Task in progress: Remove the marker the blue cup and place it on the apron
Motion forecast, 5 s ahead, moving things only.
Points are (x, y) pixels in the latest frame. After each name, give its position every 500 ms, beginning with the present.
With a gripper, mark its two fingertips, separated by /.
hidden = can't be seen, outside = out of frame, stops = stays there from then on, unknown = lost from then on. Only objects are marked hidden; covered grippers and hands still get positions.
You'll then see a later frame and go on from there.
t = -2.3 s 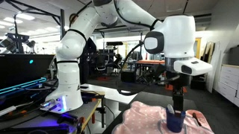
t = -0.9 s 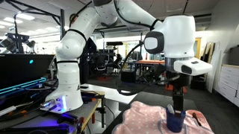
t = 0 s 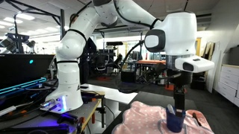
white marker with orange cap: (174, 117) (174, 117) (175, 117) (175, 117) (175, 117) (178, 119) (180, 120) (181, 120) (184, 117) (183, 115) (184, 111)
blue plastic cup: (175, 119) (175, 119) (175, 119) (175, 119) (176, 119) (180, 122) (182, 124) (183, 124) (186, 124) stops
gripper: (179, 116)/(178, 103) (177, 115)/(177, 103) (171, 112)/(174, 101) (169, 113)/(173, 102) (167, 115)/(172, 106) (168, 116)/(170, 110) (169, 114)/(170, 112) (170, 113)/(171, 111) (175, 110)/(175, 108) (172, 108)/(173, 106) (173, 104)/(174, 102)

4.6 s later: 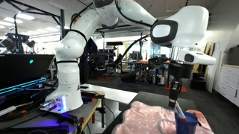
white marker with orange cap: (183, 115) (184, 110) (188, 105) (189, 101) (186, 105) (182, 110) (178, 118) (174, 126) (169, 132) (167, 133) hidden
gripper: (172, 107)/(173, 106) (174, 102)/(174, 101) (176, 95)/(176, 94) (177, 91)/(177, 90) (172, 93)/(173, 92) (169, 99)/(170, 98) (165, 107)/(166, 105) (162, 115)/(163, 113) (158, 122)/(159, 119) (156, 125)/(157, 122) (152, 127)/(153, 124)

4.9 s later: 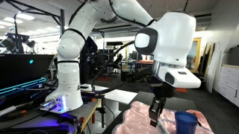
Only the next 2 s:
gripper: (153, 126)/(155, 123) (145, 131)/(148, 126) outside/(147, 124) outside/(148, 122) outside/(150, 122)

